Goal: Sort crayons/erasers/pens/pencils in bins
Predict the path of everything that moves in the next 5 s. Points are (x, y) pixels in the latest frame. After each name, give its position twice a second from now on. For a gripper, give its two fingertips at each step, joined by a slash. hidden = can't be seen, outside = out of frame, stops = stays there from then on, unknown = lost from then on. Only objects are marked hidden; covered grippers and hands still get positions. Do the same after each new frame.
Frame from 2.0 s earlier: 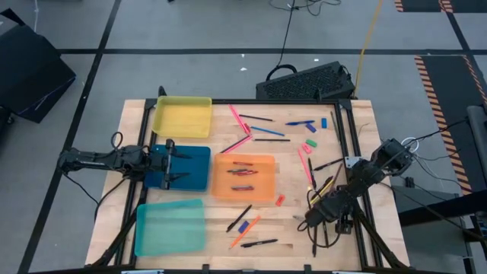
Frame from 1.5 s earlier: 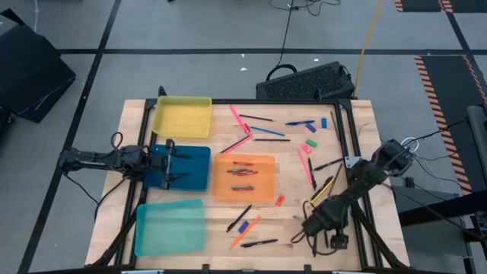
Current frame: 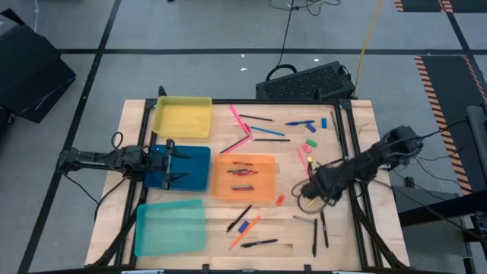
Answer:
robot's right gripper: (342, 189)/(350, 176) (340, 183)/(346, 172) (345, 185)/(345, 173) (348, 185)/(350, 177) (338, 187)/(339, 182) (336, 189)/(338, 186) (327, 191)/(328, 189) (326, 190)/(327, 189) (318, 190)/(320, 188) (322, 187)/(322, 187) (308, 183)/(309, 183)

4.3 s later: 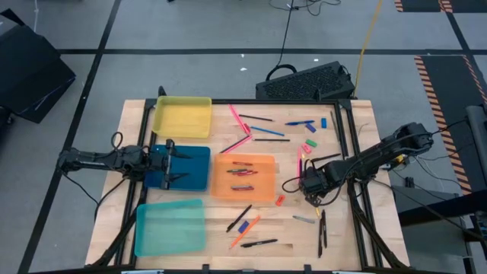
robot's left gripper: (193, 160)/(191, 174) (193, 159)/(191, 174) (193, 159)/(191, 174) (193, 160)/(191, 174) (193, 159)/(191, 174) (193, 160)/(191, 174) (193, 160)/(191, 174) (193, 159)/(191, 174) (192, 157)/(191, 172) (182, 137)/(183, 151) (178, 123)/(185, 131)
robot's right gripper: (321, 188)/(322, 186) (318, 186)/(318, 185) (279, 180)/(279, 179) (241, 184)/(241, 183) (241, 183)/(241, 181) (241, 180)/(242, 175) (254, 132)/(256, 124) (247, 123)/(248, 116) (239, 136)/(242, 129) (271, 143)/(275, 135) (293, 155)/(302, 155)

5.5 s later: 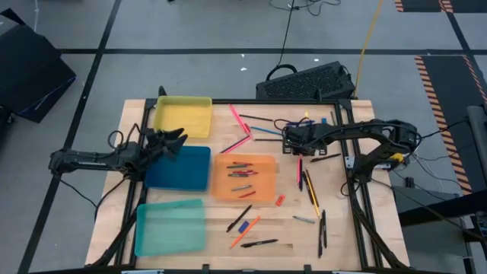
pink pencil: (298, 165) (300, 165) (294, 162) (283, 163) (279, 166) (279, 167) (277, 167) (274, 159) (277, 141) (279, 130) (281, 127)
brown pencil: (313, 188) (320, 187) (327, 186) stops
robot's left gripper: (185, 130)/(188, 136) (187, 131)/(190, 136) (195, 138)/(200, 145) (214, 125)/(220, 131) (216, 114)/(221, 122) (213, 115)/(219, 123) (214, 105)/(220, 113) (214, 105)/(220, 113) (219, 108)/(225, 117) (243, 107)/(247, 116) (264, 103)/(265, 116)
robot's right gripper: (297, 151)/(302, 151) (300, 151)/(301, 151) (296, 148)/(296, 148) (290, 121)/(290, 121) (282, 147)/(284, 145) (283, 178)/(285, 171) (278, 175)/(280, 170) (286, 160)/(286, 160) (282, 147)/(282, 146) (285, 125)/(286, 124) (287, 122)/(288, 121)

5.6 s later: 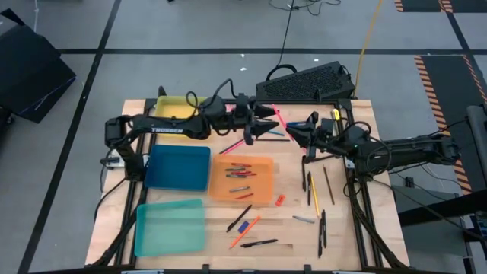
pink pencil: (283, 123) (277, 147) (312, 187) (341, 212) (344, 215) (344, 215) (343, 215) (340, 215) (337, 213) (318, 184) (285, 176)
brown pencil: (330, 185) (330, 185) (330, 185) (330, 185) (330, 185) (330, 185) (330, 185) (328, 186) (325, 186) (319, 180) (319, 180)
robot's left gripper: (279, 112)/(279, 123) (287, 125)/(286, 131) (283, 125)/(283, 125) (257, 108)/(258, 110) (244, 103)/(248, 112) (239, 111)/(243, 122) (240, 112)/(244, 123) (238, 105)/(243, 116) (213, 84)/(220, 95) (226, 116)/(230, 125) (242, 125)/(245, 133)
robot's right gripper: (286, 127)/(286, 126) (286, 127)/(286, 127) (284, 128)/(285, 124) (299, 161)/(303, 155) (330, 215)/(338, 212) (334, 227)/(342, 226) (340, 226)/(347, 224) (340, 223)/(341, 223) (339, 222)/(339, 222) (314, 196)/(314, 196) (297, 167)/(297, 167)

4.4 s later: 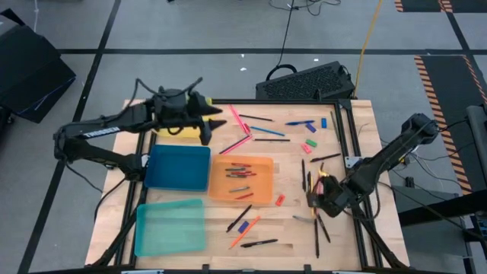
pink pencil: (326, 186) (285, 177) (285, 173) (290, 170) (290, 173) (285, 180) (284, 182) (286, 161) (282, 139) (285, 129) (288, 122)
robot's left gripper: (223, 112)/(227, 121) (241, 124)/(244, 132) (243, 127)/(245, 135) (234, 131)/(237, 140) (234, 133)/(237, 141) (233, 133)/(236, 141) (231, 132)/(234, 140) (224, 127)/(228, 135) (227, 120)/(231, 128) (256, 108)/(258, 118) (271, 109)/(271, 118)
robot's right gripper: (317, 204)/(317, 204) (298, 170)/(298, 170) (291, 181)/(292, 177) (292, 164)/(297, 159) (284, 159)/(288, 154) (275, 174)/(278, 167) (280, 171)/(283, 168) (292, 154)/(293, 153) (283, 141)/(284, 140) (286, 129)/(286, 128) (286, 121)/(286, 121)

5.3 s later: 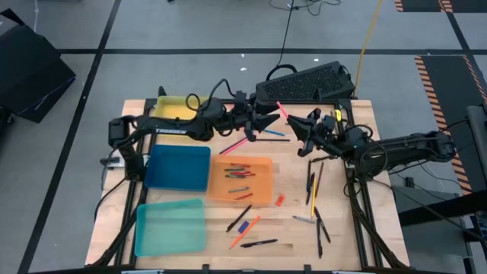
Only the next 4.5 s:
pink pencil: (288, 118) (288, 117) (268, 113) (237, 117) (205, 121) (186, 123) stops
black pencil: (272, 140) (272, 140) (272, 140) (272, 140) (272, 140) (272, 140) (272, 140) (275, 141) (280, 140) (285, 140)
robot's left gripper: (280, 106)/(280, 115) (293, 113)/(293, 114) (269, 105)/(269, 106) (189, 103)/(189, 103) (187, 114)/(188, 115) (187, 116)/(190, 123) (188, 114)/(194, 122) (216, 107)/(222, 115) (217, 104)/(223, 111) (230, 105)/(235, 113)
robot's right gripper: (287, 117)/(287, 117) (289, 116)/(289, 116) (286, 121)/(288, 114) (261, 143)/(264, 131) (247, 140)/(252, 131) (266, 134)/(269, 126) (273, 145)/(274, 137) (280, 149)/(280, 146) (287, 153)/(287, 153) (286, 141)/(286, 141)

